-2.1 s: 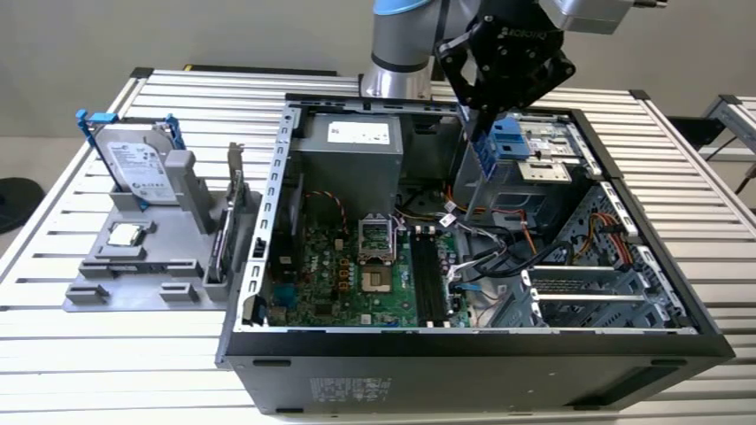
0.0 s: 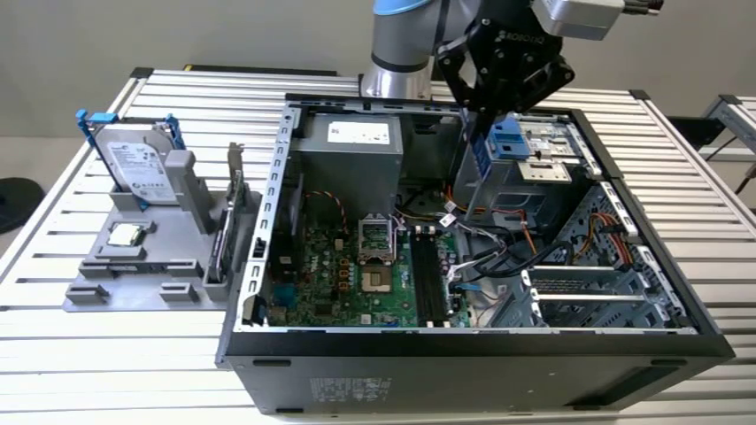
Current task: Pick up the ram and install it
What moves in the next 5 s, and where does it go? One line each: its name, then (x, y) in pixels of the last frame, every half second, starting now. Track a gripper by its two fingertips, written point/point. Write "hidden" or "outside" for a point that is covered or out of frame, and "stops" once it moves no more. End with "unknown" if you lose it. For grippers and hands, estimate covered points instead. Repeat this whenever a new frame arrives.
blue RAM stick: (476, 144) (476, 147) (475, 149) (475, 153) (475, 156) (474, 158) (473, 160) (473, 163) (472, 166) (471, 169) (471, 172)
gripper: (470, 137)/(478, 138) (469, 141)/(477, 142) (468, 145)/(477, 145) (468, 148)/(476, 148) (468, 151)/(476, 151) (468, 154)/(476, 154) (467, 156)/(475, 157) (467, 159)/(475, 160) (466, 161)/(474, 162) stops

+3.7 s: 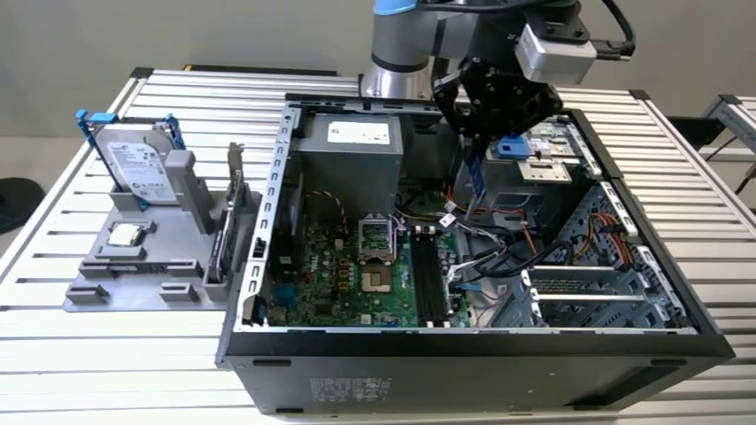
blue RAM stick: (472, 164) (472, 167) (471, 170) (470, 173) (470, 176) (469, 177) (468, 179) (468, 181) (468, 183) stops
gripper: (467, 160)/(475, 161) (466, 162)/(474, 163) (465, 165)/(473, 166) (465, 167)/(472, 168) (464, 169)/(472, 170) (463, 171)/(471, 172) (463, 173)/(470, 174) (462, 175)/(470, 175) (462, 176)/(469, 177) stops

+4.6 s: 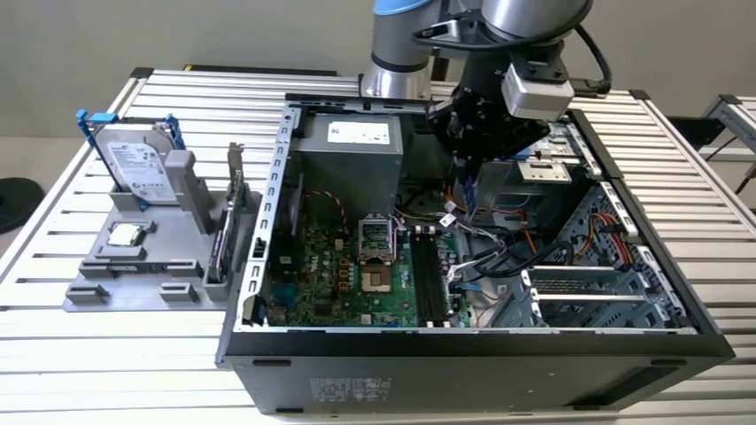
blue RAM stick: (467, 187) (466, 188) (465, 190) (465, 192) (464, 194) (464, 196) (463, 197) (463, 199) stops
gripper: (461, 179)/(468, 180) (460, 181)/(468, 182) (459, 183)/(467, 184) (459, 185)/(466, 186) (458, 187)/(466, 188) (458, 189)/(465, 189) (457, 191)/(464, 191) stops

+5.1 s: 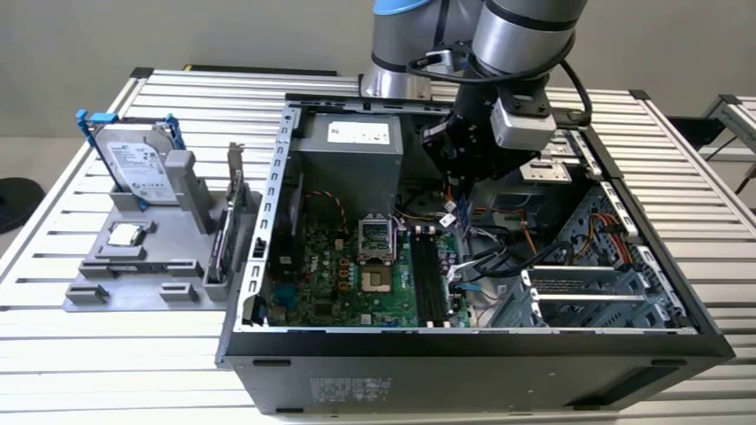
blue RAM stick: (461, 204) (461, 205) (461, 206) (461, 206) (461, 209) (462, 212) (463, 217) stops
gripper: (455, 196)/(462, 197) (455, 196)/(462, 197) (455, 197)/(462, 197) (454, 198)/(462, 199) (455, 203)/(462, 203) (456, 206)/(463, 207) (457, 211)/(464, 211) stops

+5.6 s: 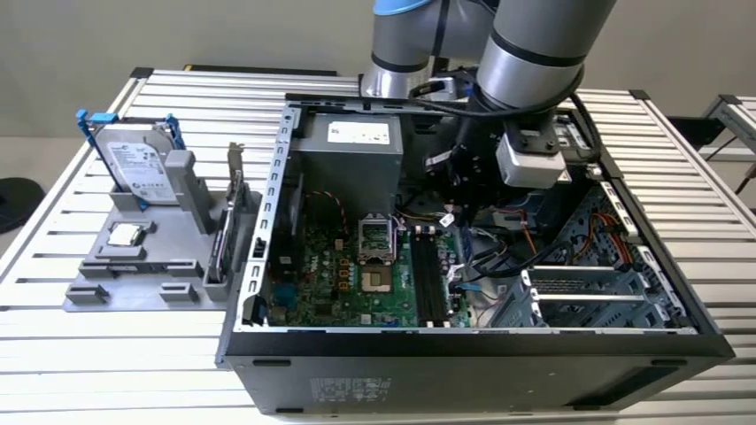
blue RAM stick: (464, 230) (464, 236) (464, 241) (462, 246) (460, 251) (459, 255) (457, 259) stops
gripper: (458, 222)/(466, 223) (458, 227)/(466, 227) (457, 231)/(465, 232) (456, 235)/(463, 236) (455, 239)/(462, 239) (454, 242)/(461, 243) (453, 246)/(460, 246) stops

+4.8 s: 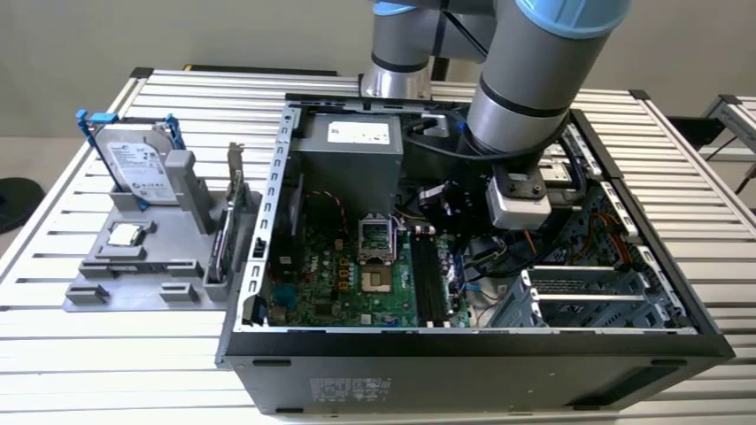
blue RAM stick: (456, 262) (454, 266) (453, 271) (451, 275) (449, 279) stops
gripper: (452, 250)/(459, 250) (451, 252)/(458, 253) (450, 256)/(457, 256) (447, 260)/(454, 261) (446, 264)/(453, 265) stops

